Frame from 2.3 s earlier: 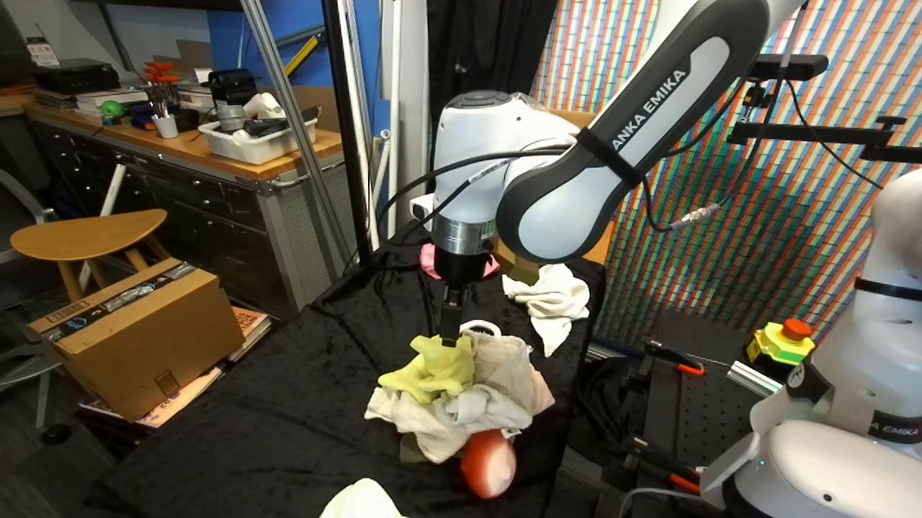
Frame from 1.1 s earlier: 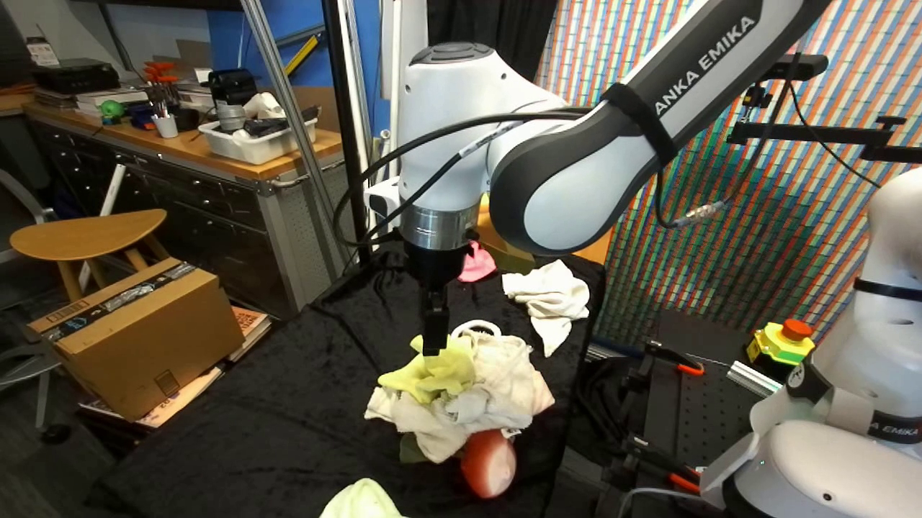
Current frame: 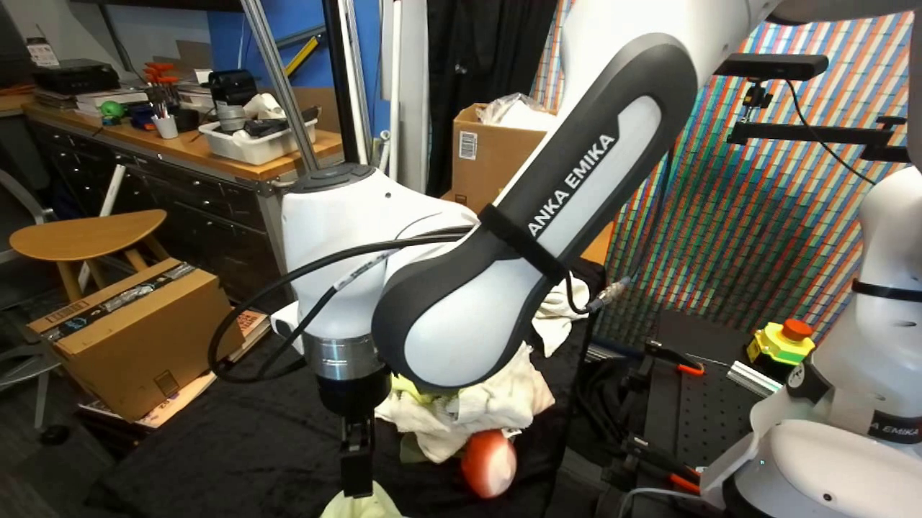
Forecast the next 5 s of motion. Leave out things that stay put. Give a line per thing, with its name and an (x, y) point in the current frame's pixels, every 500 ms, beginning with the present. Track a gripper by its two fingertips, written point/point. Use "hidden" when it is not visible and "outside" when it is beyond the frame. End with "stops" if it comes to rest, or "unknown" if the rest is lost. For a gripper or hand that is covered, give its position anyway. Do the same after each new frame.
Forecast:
pale green cloth: (362, 508) (362, 508) (362, 508) (361, 509) (360, 511) (360, 511) (365, 500) (371, 429) (399, 358) (423, 346) (414, 358)
gripper: (364, 424)/(364, 487) (371, 460)/outside (383, 486)/outside (398, 512)/outside outside outside (376, 516)/outside (375, 419)/(372, 426) (409, 333)/(405, 336) (447, 337)/(444, 341) (427, 352)/(423, 356)

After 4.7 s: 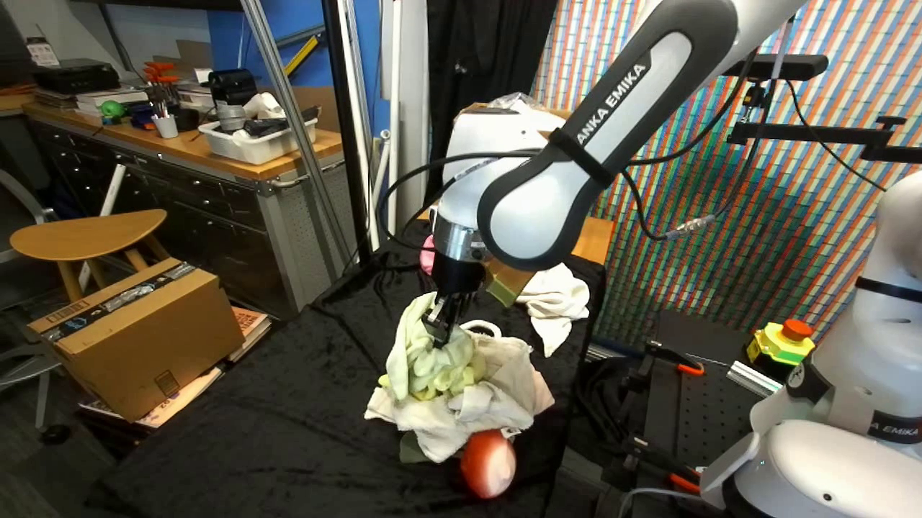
pale green cloth: (428, 350) (408, 362) (400, 362) (397, 360) stops
gripper: (444, 344)/(440, 348) (419, 354)/(415, 358) (414, 359)/(403, 369) (432, 331)/(404, 358) (451, 283)/(416, 302) (467, 230)/(432, 241) (478, 209)/(445, 217) (482, 218)/(452, 230) (486, 202)/(465, 224) (463, 206)/(453, 230) (457, 208)/(458, 231)

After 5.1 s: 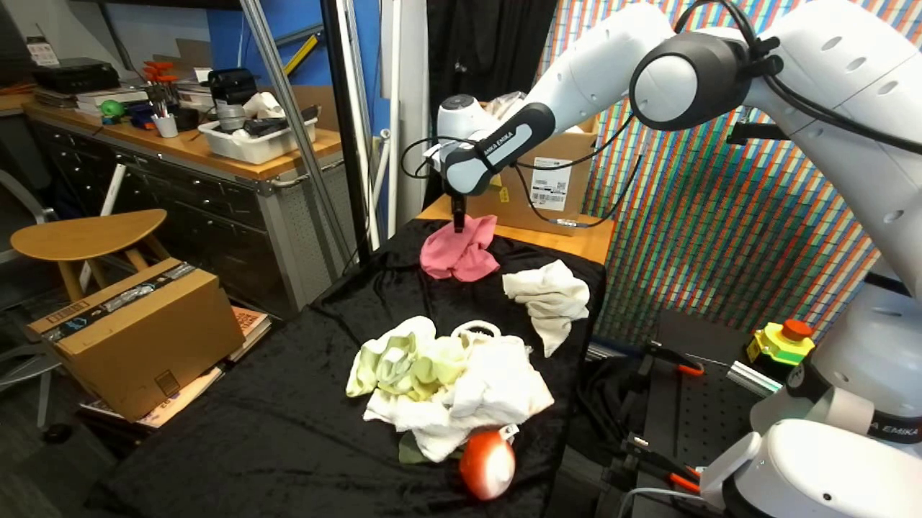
pink cloth: (460, 250) (460, 251) (460, 252) (459, 252) (458, 252) (456, 252) (451, 250) (443, 242) (430, 253) (418, 289) (419, 319)
gripper: (457, 208)/(460, 230) (456, 209)/(464, 230) (455, 219)/(466, 238) (453, 226)/(465, 244) (453, 233)/(459, 243) (454, 235)/(455, 237) (447, 229)/(448, 231) (442, 216)/(442, 218) (430, 222)/(430, 224) (420, 269)/(422, 271) (420, 317)/(422, 320)

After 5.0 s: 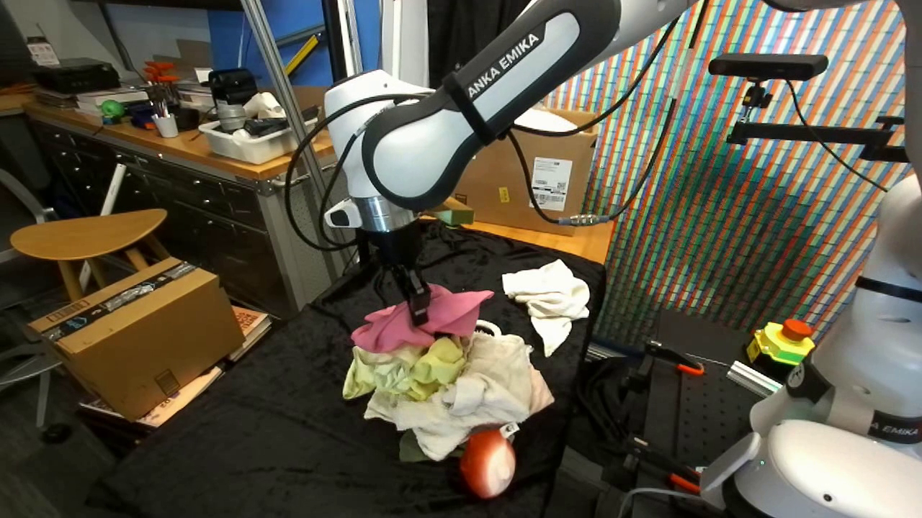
gripper: (420, 317)/(422, 320) (423, 323)/(429, 333) (417, 307)/(431, 333) (424, 287)/(433, 316) (456, 283)/(450, 308) (490, 286)/(472, 307) (535, 302)/(508, 321) (556, 308)/(523, 323) (561, 308)/(524, 321) (562, 294)/(525, 305) (578, 280)/(540, 287)

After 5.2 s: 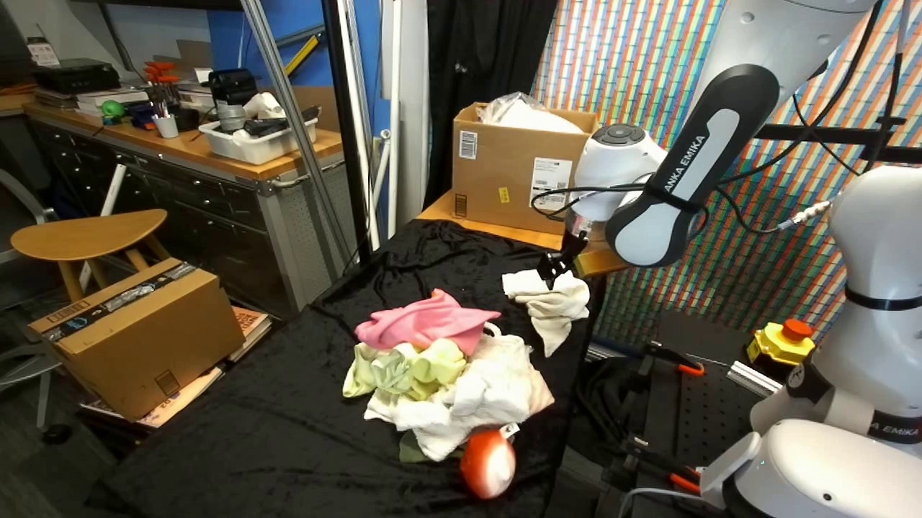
white cloth: (549, 301) (549, 301) (549, 301) (550, 302) (551, 303) (552, 304) (552, 304) (550, 304) (545, 296) (527, 278) (495, 263)
gripper: (587, 277)/(550, 286) (593, 266)/(567, 285) (564, 269)/(545, 290) (554, 283)/(537, 304) (559, 284)/(543, 304) (556, 278)/(540, 298) (552, 288)/(545, 297) (543, 293)/(542, 295) (537, 274)/(535, 276) (522, 241)/(520, 243) (480, 217)/(477, 219)

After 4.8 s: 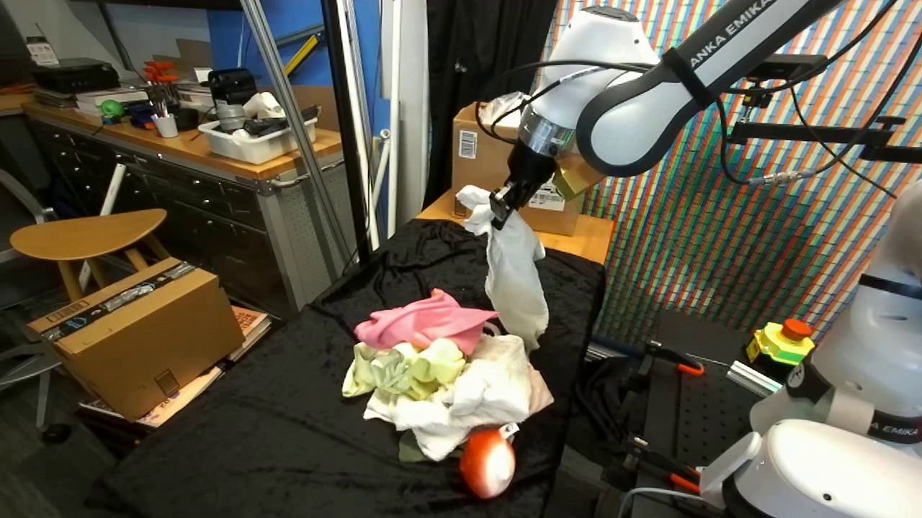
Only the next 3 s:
white cloth: (511, 265) (470, 259) (454, 287) (455, 304) (466, 312) (473, 317) (473, 317)
gripper: (500, 224)/(497, 226) (452, 219)/(449, 222) (433, 240)/(429, 244) (445, 235)/(425, 255) (472, 229)/(442, 255) (536, 211)/(511, 239) (610, 200)/(602, 232)

